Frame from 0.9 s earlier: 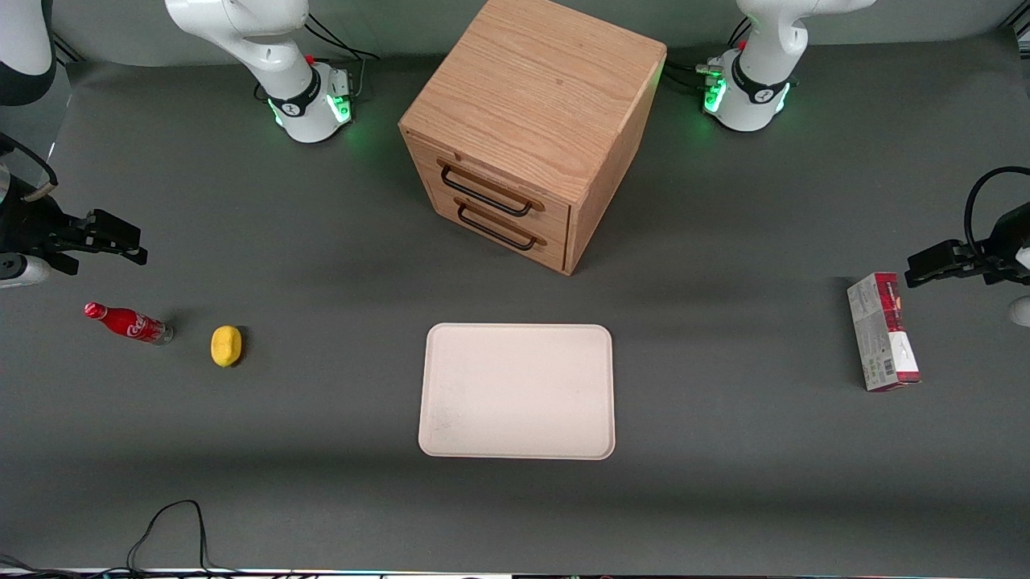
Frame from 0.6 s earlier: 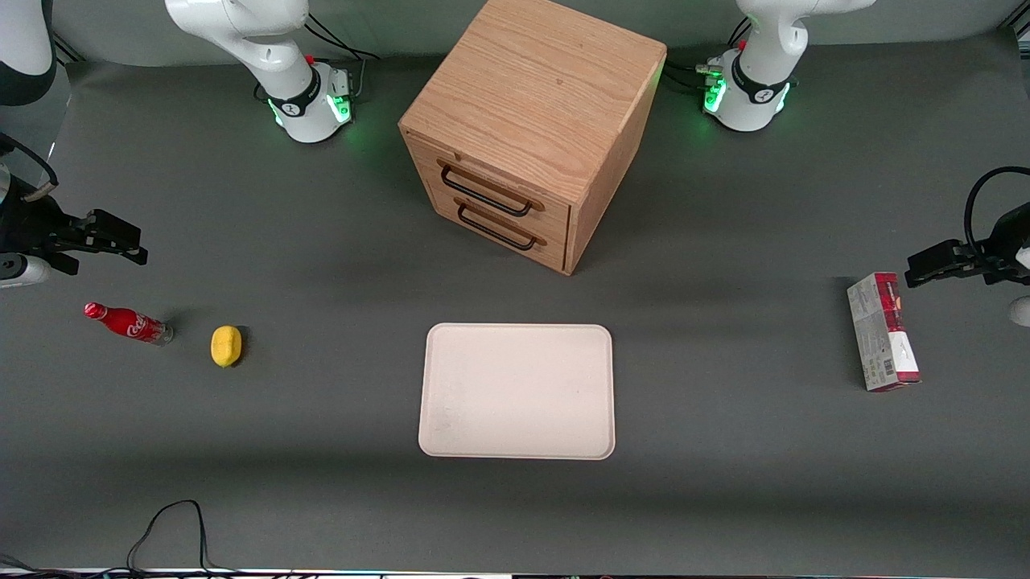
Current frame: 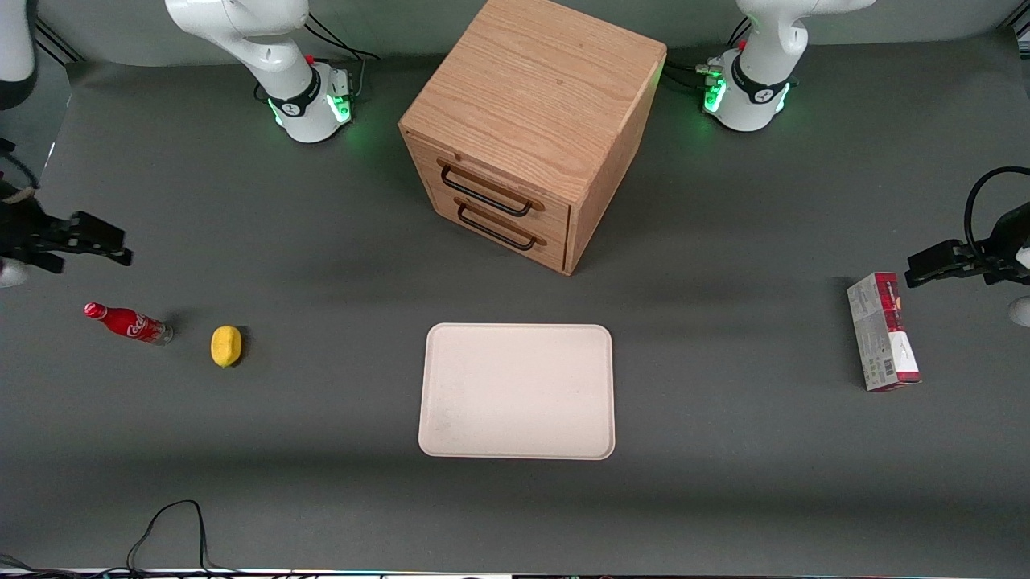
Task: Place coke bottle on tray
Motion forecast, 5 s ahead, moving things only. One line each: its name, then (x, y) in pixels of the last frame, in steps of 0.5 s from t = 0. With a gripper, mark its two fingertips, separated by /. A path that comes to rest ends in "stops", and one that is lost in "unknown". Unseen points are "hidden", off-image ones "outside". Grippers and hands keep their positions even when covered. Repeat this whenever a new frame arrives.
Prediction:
red coke bottle: (130, 325) (130, 325) (130, 325) (130, 325) (130, 325) (130, 325) (122, 324) (97, 320) (72, 316) (35, 304) (19, 291)
gripper: (67, 268)/(129, 261) outside/(23, 258) outside/(9, 269) (13, 292)/(65, 286) (48, 306)/(94, 299) (74, 316)/(118, 309) (77, 316)/(120, 309) (97, 317)/(112, 315) (85, 321)/(101, 318) outside outside

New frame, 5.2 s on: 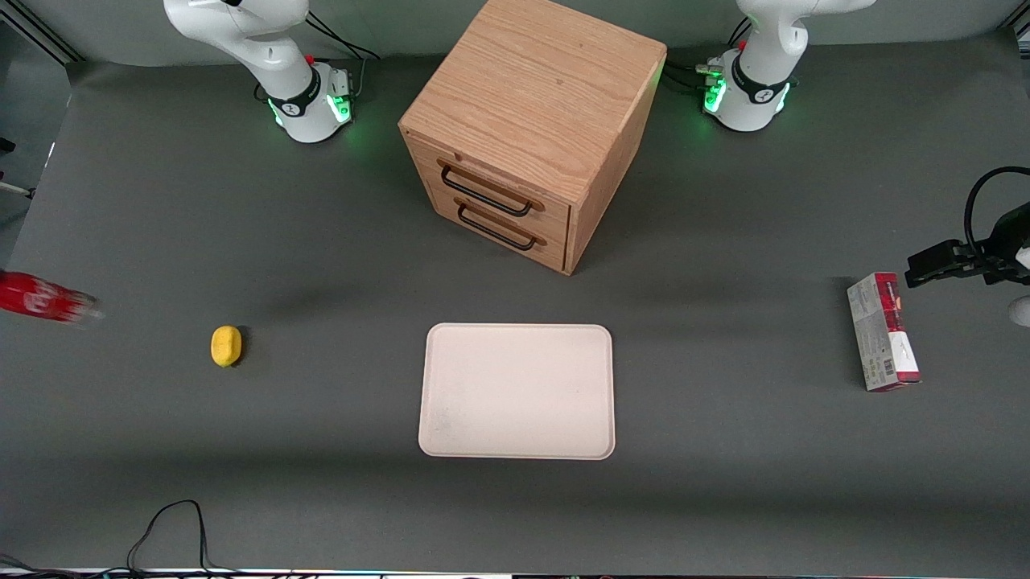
red coke bottle: (34, 296) (226, 323) (383, 334) (440, 393) (445, 406) stops
gripper: outside (194, 314)/(217, 304) (374, 315)/(394, 305) (418, 384)/(435, 375) (434, 405)/(449, 397) (419, 411)/(461, 389) (389, 378)/(443, 350) (311, 294)/(375, 267) (138, 269)/(207, 257) (79, 268)/(143, 261) (78, 267)/(143, 261)

